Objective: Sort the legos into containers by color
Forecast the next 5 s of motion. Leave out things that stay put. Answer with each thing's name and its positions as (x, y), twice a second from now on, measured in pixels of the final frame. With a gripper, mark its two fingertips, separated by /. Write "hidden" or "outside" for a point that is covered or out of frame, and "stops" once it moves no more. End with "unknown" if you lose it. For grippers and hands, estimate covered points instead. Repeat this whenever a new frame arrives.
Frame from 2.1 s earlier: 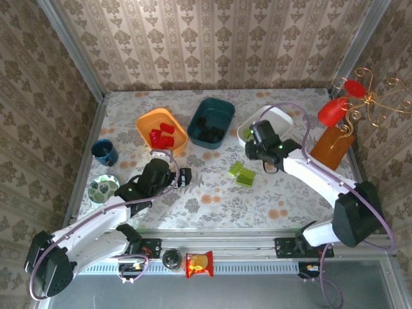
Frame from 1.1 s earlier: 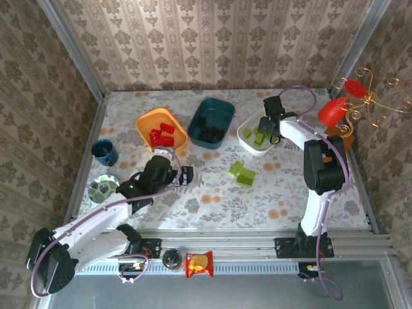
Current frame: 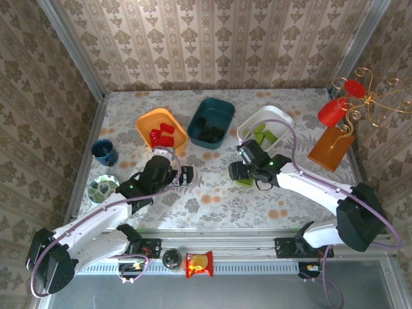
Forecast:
green lego brick: (245, 181) hidden (232, 192) (232, 192) (232, 192) (232, 192) (232, 192) (232, 191) (232, 190) hidden hidden
robot's right gripper: (234, 170)/(250, 167) (235, 182)/(251, 179) (221, 193)/(236, 188) (220, 195)/(240, 184) (223, 196)/(236, 188) (226, 192)/(234, 187) (222, 182)/(240, 176) (227, 195)/(235, 191) (233, 168)/(240, 166) (259, 118)/(266, 118) (266, 122)/(275, 122)

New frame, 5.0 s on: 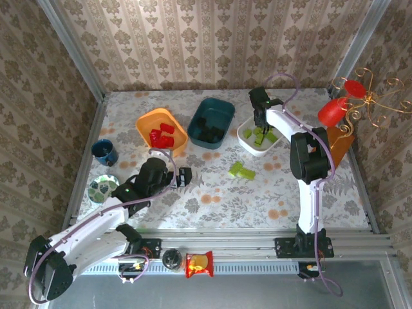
robot's left gripper: (166, 168)/(188, 169) (167, 169)/(189, 171) (171, 168)/(192, 171) (196, 168)/(213, 173) (196, 170)/(215, 176) (194, 171)/(213, 177) (194, 171)/(213, 177) (191, 171)/(210, 177) (188, 170)/(208, 176) (185, 171)/(205, 177) (195, 167)/(213, 174)
robot's right gripper: (266, 122)/(275, 122) (258, 114)/(277, 115) (236, 130)/(257, 129) (239, 165)/(258, 162) (237, 173)/(254, 172) (234, 183)/(249, 180) (241, 181)/(249, 179) (241, 172)/(248, 171) (256, 125)/(263, 126) (257, 120)/(272, 121) (257, 121)/(275, 125)

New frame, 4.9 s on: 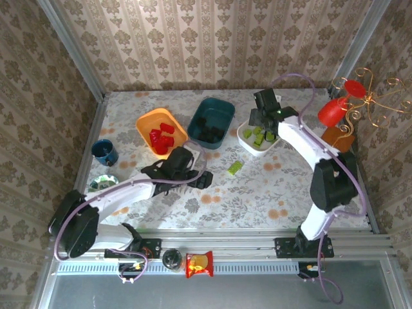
green lego brick: (236, 168) hidden hidden hidden hidden hidden (244, 121) (250, 132) (252, 138) stops
robot's left gripper: (190, 170)/(209, 177) (224, 164)/(238, 174) (228, 164)/(238, 173) (232, 168)/(237, 174) (229, 166)/(233, 170) (229, 128)/(235, 131) (244, 124)/(250, 127) (240, 122)/(254, 127) (219, 101)/(238, 108) (181, 133)/(203, 139) (141, 154)/(166, 153)
robot's right gripper: (257, 119)/(274, 122) (265, 139)/(283, 143) (272, 137)/(291, 142) (275, 134)/(295, 141) (277, 133)/(297, 140) (278, 137)/(298, 144) (278, 139)/(298, 147) (278, 140)/(297, 147) (273, 139)/(293, 146) (269, 143)/(291, 150) (264, 145)/(286, 152)

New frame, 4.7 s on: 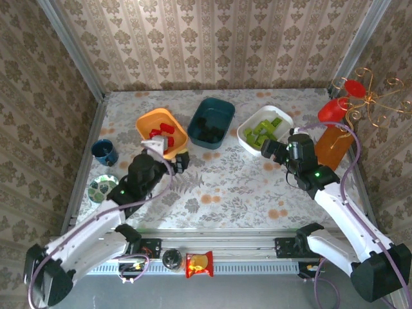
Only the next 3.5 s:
robot's left gripper: (162, 145)/(185, 149) (131, 154)/(156, 151) (106, 155)/(129, 148) (120, 151)/(143, 149) stops
robot's right gripper: (267, 144)/(290, 151) (263, 144)/(285, 151) (262, 145)/(283, 152) (263, 144)/(284, 151) (266, 143)/(287, 151) (277, 141)/(300, 148) (285, 136)/(308, 140) (278, 140)/(301, 141)

